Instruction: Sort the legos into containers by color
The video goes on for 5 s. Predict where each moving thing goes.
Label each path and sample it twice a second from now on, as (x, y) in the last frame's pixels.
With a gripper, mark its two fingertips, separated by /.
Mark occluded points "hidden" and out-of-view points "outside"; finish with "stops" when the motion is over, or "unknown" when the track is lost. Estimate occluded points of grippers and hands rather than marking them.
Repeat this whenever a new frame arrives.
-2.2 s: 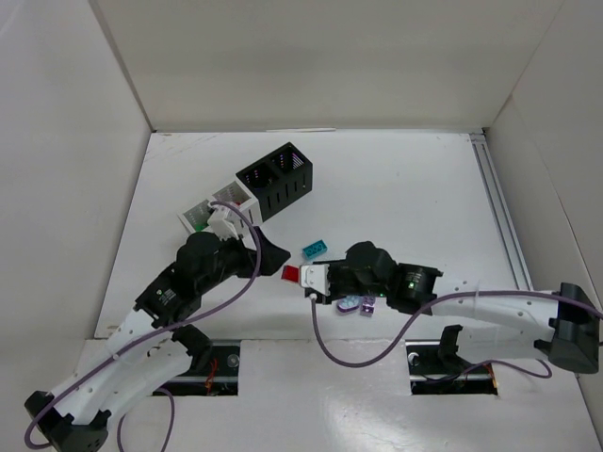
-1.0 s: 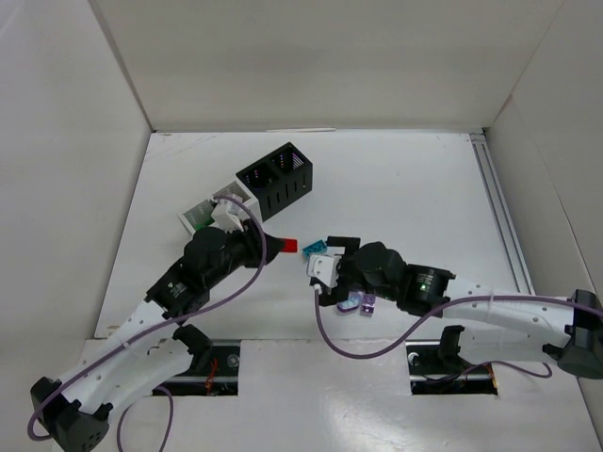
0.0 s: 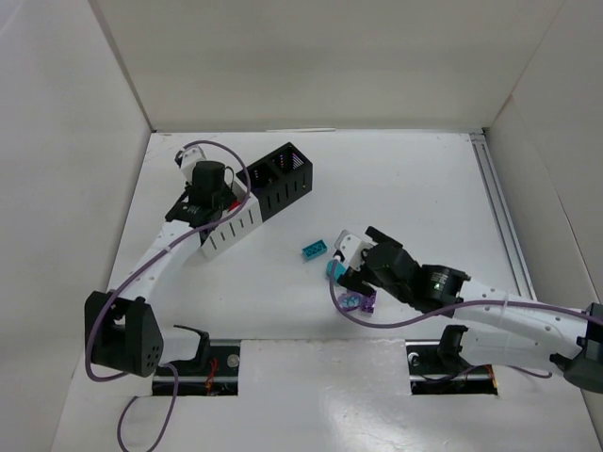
long teal brick: (315, 250) (315, 250) (315, 250) (315, 250) (315, 247) (308, 237) (302, 228) (298, 223) (291, 210) (285, 167) hidden
robot's left gripper: (219, 196)/(226, 192) (211, 198)/(239, 184) (215, 206)/(246, 194) (216, 211)/(247, 198) (220, 211)/(251, 199) (262, 219)/(284, 218) (280, 221)/(295, 222) (289, 220)/(293, 221) (284, 210)/(289, 210) (275, 162)/(281, 161) (275, 158)/(282, 156)
robot's right gripper: (354, 271)/(373, 241) (345, 271)/(356, 239) (317, 256)/(316, 225) (316, 258)/(312, 235) (317, 253)/(315, 242) (307, 234)/(306, 221) (297, 236)/(297, 223) (293, 230)/(294, 216) (293, 235)/(297, 198) (342, 222)/(356, 189) (342, 266)/(351, 235)

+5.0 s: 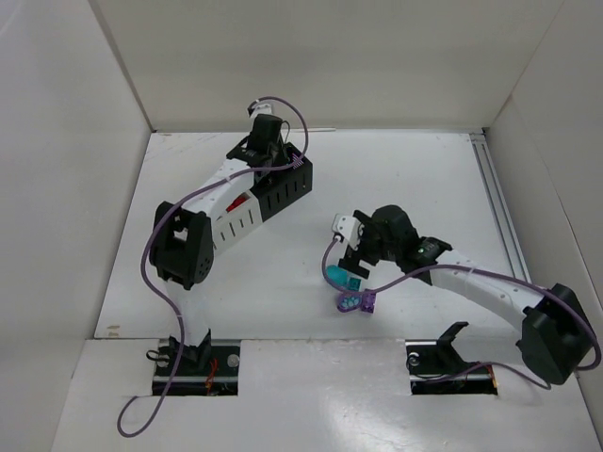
rounded teal brick: (336, 275) (336, 275) (325, 243) (309, 199) (291, 158) (284, 157) (287, 169) (287, 169) (287, 169) (287, 169) hidden
robot's left gripper: (275, 157)/(282, 156) (272, 158)/(287, 155) (250, 163)/(277, 157) (224, 211)/(256, 201) (242, 230)/(270, 221) (249, 233)/(277, 224) (279, 244)/(308, 245) (332, 262)/(362, 274) (344, 275)/(363, 282) (347, 276)/(357, 280) (305, 167)/(315, 167)
robot's right gripper: (344, 263)/(354, 232) (332, 286)/(340, 256) (333, 283)/(340, 260) (321, 260)/(325, 245) (294, 166)/(300, 151) (286, 168)/(293, 150) (314, 171)/(328, 141) (428, 200)/(464, 183) (440, 217)/(476, 203) (440, 217)/(477, 203) (434, 218)/(469, 202)

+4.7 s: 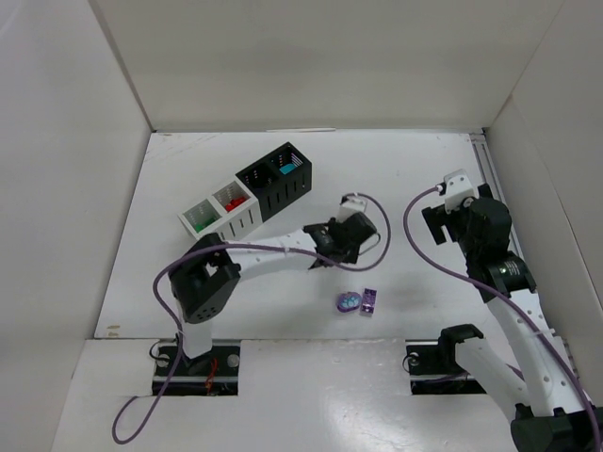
oval purple brick with blue print: (349, 302) (349, 302) (349, 302) (349, 302) hidden hidden hidden hidden hidden (263, 185) (263, 185)
robot's left gripper: (340, 249)/(350, 252) (291, 141)/(301, 140) (284, 151)/(301, 150) (266, 158)/(299, 155) (254, 213)/(288, 211) (248, 230)/(281, 224) (235, 239)/(265, 226) (231, 249)/(260, 233) (236, 249)/(265, 235) (275, 256)/(308, 255) (353, 278)/(383, 292)
robot's right gripper: (439, 217)/(476, 202) (433, 218)/(467, 201) (422, 227)/(453, 208) (369, 264)/(383, 233) (346, 308)/(344, 277) (346, 308)/(344, 291) (305, 250)/(305, 233) (262, 175)/(265, 159) (258, 181)/(263, 158) (339, 169)/(360, 138) (422, 212)/(455, 192)

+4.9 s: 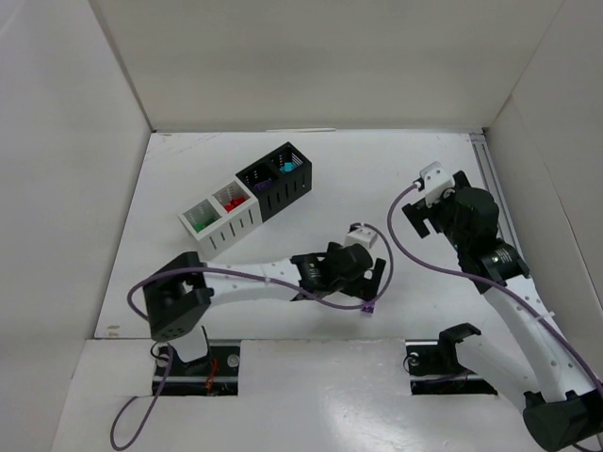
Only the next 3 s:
rectangular purple brick: (368, 301) (368, 301) hidden hidden hidden hidden (260, 186)
robot's left gripper: (345, 275)/(376, 288) (358, 286)/(383, 298) (361, 290)/(371, 294) (302, 212)/(312, 211) (251, 169)/(260, 166) (249, 171)/(269, 165) (223, 187)/(257, 174)
robot's right gripper: (416, 209)/(449, 188) (427, 220)/(460, 201) (427, 220)/(459, 202) (428, 220)/(461, 202) (428, 223)/(460, 204) (426, 225)/(456, 205) (425, 220)/(456, 200)

